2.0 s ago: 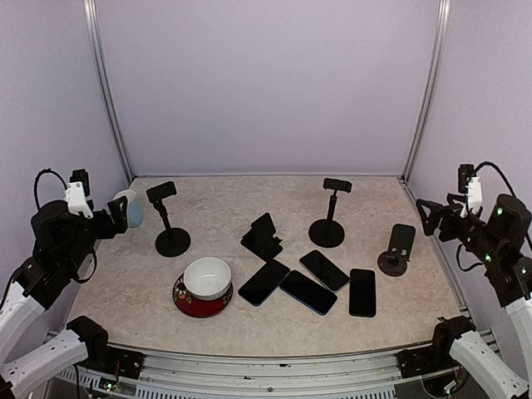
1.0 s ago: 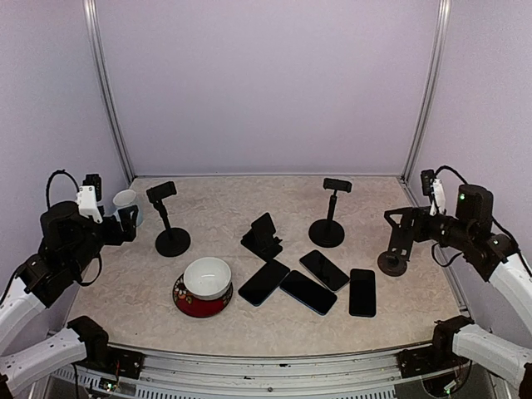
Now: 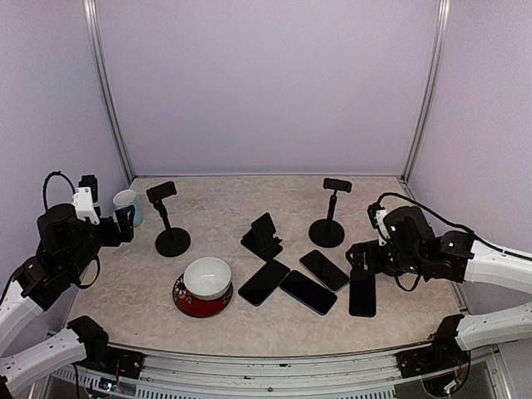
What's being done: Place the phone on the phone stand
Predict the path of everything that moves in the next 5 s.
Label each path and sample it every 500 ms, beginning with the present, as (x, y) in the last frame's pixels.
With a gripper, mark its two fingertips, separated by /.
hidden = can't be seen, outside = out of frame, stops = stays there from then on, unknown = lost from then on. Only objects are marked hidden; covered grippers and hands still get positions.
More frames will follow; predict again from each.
black smartphone: (362, 293) (362, 293) (362, 293) (362, 293) (362, 293) (362, 293) (362, 293) (363, 293) (364, 294) (365, 284) (366, 273)
robot's left gripper: (101, 210)/(134, 208) (101, 210)/(133, 208) (100, 209)/(133, 208) (100, 209)/(132, 208) (99, 209)/(132, 208) (99, 209)/(132, 207) (99, 209)/(132, 207) (98, 209)/(131, 207) (98, 209)/(131, 207) (98, 209)/(131, 207) (115, 207)/(146, 214)
robot's right gripper: (347, 254)/(379, 248) (347, 264)/(381, 261) (348, 271)/(382, 270) (349, 273)/(384, 273) (350, 278)/(384, 279) (351, 285)/(385, 286) (349, 283)/(382, 287) (346, 282)/(379, 285) (353, 284)/(376, 286) (349, 274)/(373, 275) (353, 263)/(375, 261)

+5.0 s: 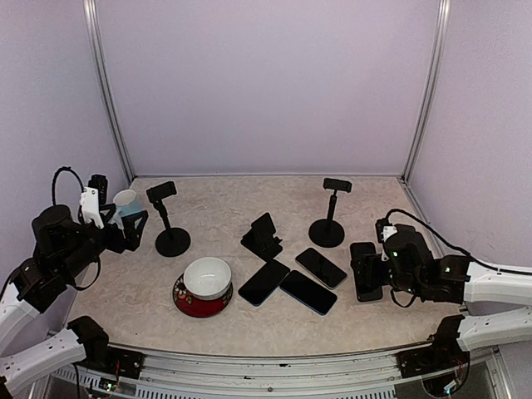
black smartphone: (367, 272) (371, 267) (374, 271) (371, 276) (369, 280) (369, 280) (368, 279) (368, 279) (368, 280) (368, 284) (368, 287)
black round-base clamp phone stand: (330, 216) (330, 216) (330, 216) (330, 216) (330, 216) (330, 216) (330, 216) (330, 216) (329, 217) (317, 231) (304, 246)
robot's left gripper: (116, 207)/(147, 214) (177, 197)/(205, 219) (241, 199)/(269, 226) (287, 182)/(313, 207) (305, 169)/(324, 184) (316, 183)/(328, 191) (325, 184)/(329, 188) (328, 182)/(329, 183) (328, 180)/(329, 181) (333, 163)/(335, 165) (317, 164)/(320, 167)
robot's right gripper: (353, 262)/(376, 261) (358, 258)/(380, 256) (362, 261)/(384, 260) (357, 267)/(379, 265) (356, 270)/(378, 268) (356, 270)/(378, 267) (354, 272)/(376, 268) (354, 271)/(377, 267) (355, 272)/(377, 268) (358, 273)/(379, 270) (358, 278)/(380, 276)

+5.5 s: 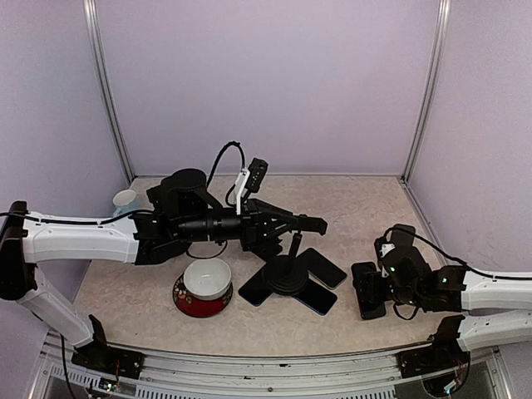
black smartphone: (368, 290) (364, 286) (360, 281) (356, 277) (354, 262) (352, 248) (350, 233) (349, 233) (350, 235) (350, 233) (348, 229)
black round-base clamp phone stand: (292, 259) (281, 274) (271, 288) (260, 303) stops
robot's left gripper: (292, 216)/(296, 220) (274, 253)/(277, 258) (264, 260)/(267, 265) (252, 242)/(261, 258) (277, 220)/(296, 253) (314, 249)/(340, 283) (324, 244)/(353, 271) (330, 241)/(357, 262) (340, 252)/(359, 264) (345, 259)/(348, 260) (343, 257)/(345, 258)
robot's right gripper: (355, 282)/(377, 279) (352, 281)/(374, 278) (345, 277)/(367, 274) (343, 268)/(364, 266) (338, 254)/(357, 253) (345, 228)/(360, 229) (344, 220)/(356, 221) (343, 220)/(355, 221) (340, 226)/(355, 227) (344, 222)/(360, 223) (340, 223)/(358, 223)

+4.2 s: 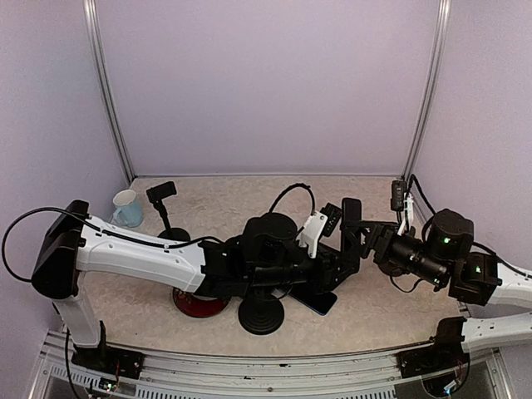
black smartphone: (351, 236) (349, 230) (347, 229) (348, 231) (351, 241) (350, 254) (349, 260) (346, 264) (343, 268) (340, 270) (339, 271)
robot's left gripper: (345, 258)/(357, 265) (344, 256)/(345, 257) (341, 255)/(342, 256) (341, 256)/(342, 258) (338, 272)/(339, 274) (336, 282)/(336, 284) (335, 288)/(336, 290) (318, 263)/(326, 292) (281, 246)/(294, 281) (267, 263)/(279, 293) (250, 265)/(261, 292)
robot's right gripper: (344, 224)/(358, 224) (346, 221)/(359, 222) (344, 217)/(365, 216) (368, 209)/(388, 203) (335, 244)/(348, 220) (333, 248)/(338, 226) (331, 239)/(332, 234) (327, 245)/(328, 243) (327, 246)/(328, 243) (321, 251)/(322, 248) (322, 250)/(323, 248)

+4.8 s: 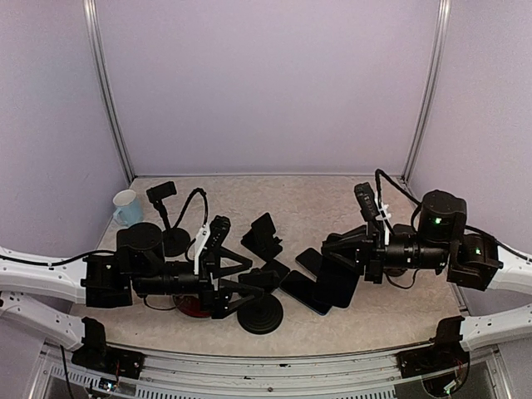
black smartphone: (339, 271) (338, 272) (337, 274) (337, 278) (338, 281) (338, 282) (336, 286) (327, 294) (310, 298) (291, 297) (279, 301)
black round-base clamp phone stand: (260, 303) (260, 303) (260, 303) (260, 303) (260, 303) (260, 303) (260, 302) (262, 303) (269, 314) (274, 323) (277, 322)
robot's left gripper: (252, 264)/(262, 292) (244, 273)/(255, 296) (240, 272)/(249, 290) (239, 276)/(246, 293) (240, 276)/(247, 292) (242, 274)/(248, 290) (247, 279)/(248, 284) (249, 281)/(251, 287) (258, 290)/(259, 296) (265, 301)/(265, 308) (269, 301)/(269, 308)
robot's right gripper: (323, 249)/(324, 247) (319, 252)/(320, 249) (319, 253)/(320, 250) (319, 258)/(320, 255) (320, 260)/(321, 258) (320, 262)/(321, 259) (319, 263)/(320, 261) (307, 280)/(307, 277) (290, 282)/(289, 279) (264, 284)/(263, 281) (259, 283)/(257, 279)

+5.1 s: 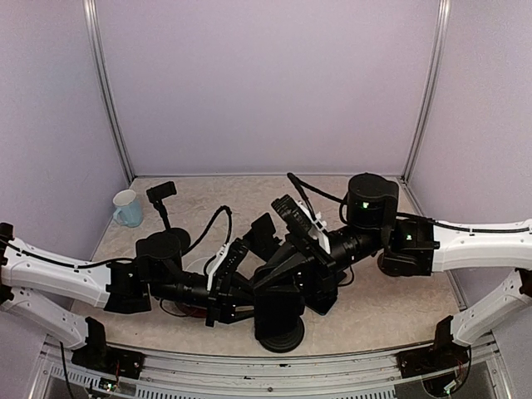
black smartphone: (277, 303) (276, 308) (277, 313) (278, 305) (280, 296) (282, 288) (283, 287) (284, 290) (286, 293) stops
black round-base clamp phone stand: (278, 322) (282, 323) (283, 322) (283, 315) (283, 308) (280, 303) (277, 306) (278, 311) (288, 315) stops
robot's left gripper: (271, 300)/(271, 308) (276, 302)/(274, 310) (272, 301)/(270, 309) (270, 294)/(269, 302) (272, 287)/(271, 296) (261, 282)/(261, 291) (261, 285)/(261, 293) (265, 286)/(266, 294) (266, 275)/(268, 298) (261, 265)/(262, 297) (253, 261)/(251, 297)
robot's right gripper: (254, 290)/(252, 286) (251, 298)/(248, 294) (254, 305)/(252, 301) (258, 293)/(256, 289) (263, 285)/(261, 281) (268, 274)/(267, 270) (265, 274)/(265, 270) (263, 276)/(263, 273) (265, 280)/(264, 278) (263, 278)/(263, 271) (262, 272)/(271, 250)

